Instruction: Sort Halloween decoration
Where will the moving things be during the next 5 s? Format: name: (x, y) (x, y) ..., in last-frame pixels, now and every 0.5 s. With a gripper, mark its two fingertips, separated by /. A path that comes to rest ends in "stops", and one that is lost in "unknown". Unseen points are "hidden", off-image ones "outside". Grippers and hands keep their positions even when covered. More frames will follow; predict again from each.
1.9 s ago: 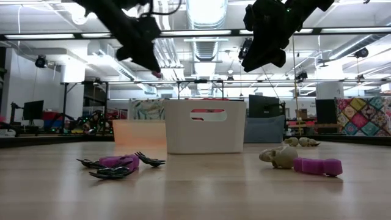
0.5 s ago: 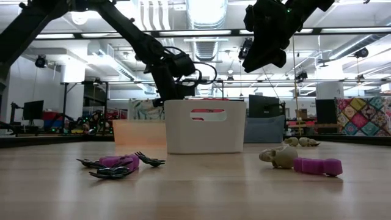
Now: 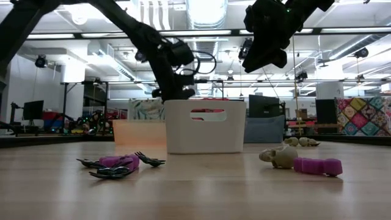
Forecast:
robot's left gripper: (179, 116)/(182, 117) (181, 85)/(183, 85) (186, 47)/(187, 44) (187, 40)/(188, 37) stops
robot's right gripper: (245, 66)/(247, 70) (250, 59)/(251, 64) (285, 70)/(287, 77) (379, 111)/(381, 114) outside outside outside outside outside (388, 132)/(387, 132) (387, 127)/(386, 127)

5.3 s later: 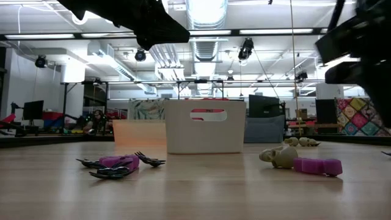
dark purple plastic spider: (389, 154) (389, 154) (389, 154) (389, 154) (389, 155) (374, 155) hidden hidden hidden hidden hidden
robot's left gripper: (188, 39)/(188, 36) (188, 39)/(188, 36) (187, 39)/(188, 36) (187, 40)/(188, 37) (187, 39)/(188, 36) (188, 39)/(188, 36) (188, 39)/(189, 35) (188, 37)/(189, 34) (189, 35)/(190, 32) (181, 36)/(181, 33) (180, 38)/(180, 35)
robot's right gripper: outside outside/(384, 134) outside/(379, 139) outside/(381, 150) outside/(375, 154) (347, 150)/(340, 148) (329, 136)/(328, 136) (304, 110)/(303, 110) (243, 79)/(243, 79) (232, 88)/(232, 89) (241, 102)/(242, 104)

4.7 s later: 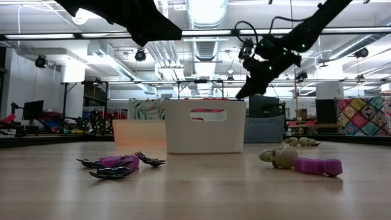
robot's left gripper: (180, 37)/(180, 35) (180, 38)/(180, 35) (180, 38)/(180, 36) (180, 38)/(181, 35) (180, 38)/(181, 34) (180, 18)/(179, 12) outside outside outside outside outside
robot's right gripper: (237, 95)/(237, 96) (240, 101)/(241, 102) (236, 67)/(232, 77) (238, 30)/(228, 46) (243, 9)/(232, 31) (289, 38)/(281, 64) (327, 83)/(302, 101) (313, 84)/(287, 94) (279, 57)/(267, 65) (284, 102)/(276, 105) (274, 147)/(270, 146)

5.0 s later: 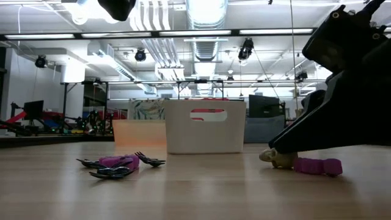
beige toy skull: (279, 157) (279, 157) (279, 157) (279, 157) (279, 156) (279, 155) (280, 152) (271, 137) (246, 103) (220, 69) (202, 85)
purple plastic toy: (318, 166) (317, 166) (313, 166) (313, 165) (308, 160) (303, 156) (307, 165) (309, 170) stops
robot's right gripper: (274, 147)/(270, 146) (275, 155)/(270, 151) (272, 168)/(268, 163) (272, 168)/(268, 163) (270, 170)/(267, 164) (269, 169)/(267, 164) (268, 167)/(267, 165) (253, 102)/(252, 103) (226, 58)/(227, 62) (213, 65)/(214, 66) (199, 86)/(200, 87)

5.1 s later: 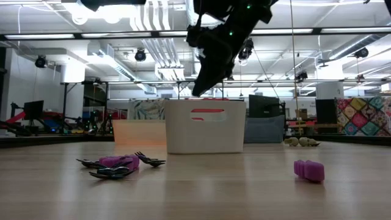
robot's left gripper: (145, 1)/outside (148, 29)/(148, 28) (149, 36)/(150, 33) (148, 35)/(149, 32) (136, 28)/(135, 21) (89, 13)/outside (0, 23)/outside outside outside outside outside
robot's right gripper: (198, 93)/(199, 93) (200, 118)/(201, 117) (198, 127)/(199, 126) (194, 125)/(196, 124) (189, 96)/(191, 97) (194, 50)/(194, 55) (208, 26)/(205, 34) (220, 12)/(214, 23) (255, 59)/(248, 65) (263, 60)/(257, 67) (263, 71)/(257, 76)

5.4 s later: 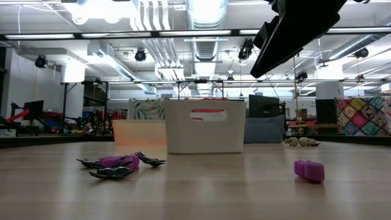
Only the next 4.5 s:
robot's left gripper: outside outside outside (36, 27)/(36, 27) (126, 12)/(126, 12) (191, 39)/(191, 39) (212, 72)/(212, 72) (226, 92)/(226, 92) (225, 97)/(226, 97) (223, 82)/(225, 81)
robot's right gripper: (262, 69)/(256, 74) (259, 68)/(254, 74) (259, 68)/(253, 74) (263, 51)/(257, 58) outside/(282, 4) outside/(292, 5) (290, 1)/(285, 7) (289, 1)/(284, 8) (289, 1)/(284, 9) (282, 7)/(280, 14)

